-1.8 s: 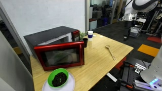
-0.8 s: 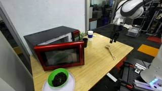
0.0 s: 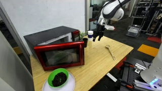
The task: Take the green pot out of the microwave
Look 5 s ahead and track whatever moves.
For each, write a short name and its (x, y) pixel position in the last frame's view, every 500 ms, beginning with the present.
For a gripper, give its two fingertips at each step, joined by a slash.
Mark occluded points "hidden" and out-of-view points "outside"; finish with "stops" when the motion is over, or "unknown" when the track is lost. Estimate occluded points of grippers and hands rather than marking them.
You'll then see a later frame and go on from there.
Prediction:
red microwave door: (61, 56) (61, 56) (61, 56) (61, 56) (61, 56) (61, 56) (61, 56) (61, 57) (61, 57) (61, 58) (61, 59)
gripper: (98, 40)/(94, 41) (91, 41)/(85, 41) (87, 42)/(81, 42) (87, 42)/(81, 42) (84, 43)/(78, 43) (78, 43)/(73, 44) (75, 44)/(69, 44) (74, 45)/(67, 44) (74, 45)/(67, 45) (74, 46)/(67, 45) (73, 46)/(66, 46)

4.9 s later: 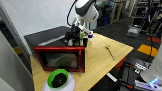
red microwave door: (61, 59) (61, 59) (61, 59) (61, 58) (61, 57) (61, 57) (61, 57) (61, 63) stops
green bowl of dark beans: (58, 79) (58, 79) (58, 80) (58, 80) (58, 80) (58, 80) (57, 80) (55, 83) (55, 84) stops
gripper: (73, 46)/(66, 45) (73, 46)/(66, 46) (76, 42)/(70, 41) (80, 39)/(73, 40) (79, 43)/(71, 43) (79, 47)/(71, 47) (79, 49)/(71, 49) (75, 51)/(66, 52) (79, 46)/(71, 48) (82, 48)/(75, 50) (80, 51)/(72, 52)

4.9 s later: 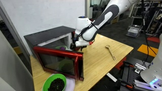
gripper: (81, 50)/(73, 52) (78, 51)/(70, 51) (76, 48)/(68, 48) (74, 51)/(67, 50) (73, 51)/(65, 50) (73, 51)/(65, 50) (72, 51)/(64, 49) (71, 51)/(63, 49) (70, 51)/(62, 50) (69, 52)/(62, 50) (68, 52)/(61, 51)

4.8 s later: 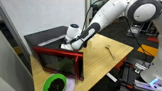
light green pot with toy food: (61, 50) (60, 50) (60, 50) (59, 50) (59, 50) (59, 50) (62, 49) (67, 49) (73, 49) (80, 48) (87, 48)
gripper: (69, 52)/(61, 50) (67, 52)/(62, 51) (65, 52)/(64, 52) (65, 52)/(64, 52) (65, 50)/(65, 50) (66, 50)/(65, 50) (68, 48)/(68, 48) (73, 48)/(72, 49) (78, 48)/(78, 48) (85, 46)/(84, 46) (91, 45)/(90, 45)

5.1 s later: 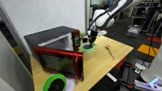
light green pot with toy food: (88, 48) (91, 47) (94, 45) (96, 46) (97, 48) (99, 49) (101, 50) (101, 51) (102, 51) stops
gripper: (91, 45)/(91, 45) (94, 45)/(93, 45) (96, 43)/(96, 44) (99, 43)/(98, 44) (99, 47)/(99, 47) (101, 47)/(101, 47) (103, 48)/(103, 48) (104, 49)/(104, 49) (105, 49)/(104, 49) (105, 49)/(104, 50) (104, 47)/(102, 49)

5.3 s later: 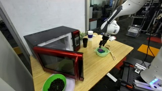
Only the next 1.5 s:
gripper: (103, 46)/(100, 48) (99, 38)/(97, 39) (94, 31)/(92, 32) (91, 27)/(90, 28)

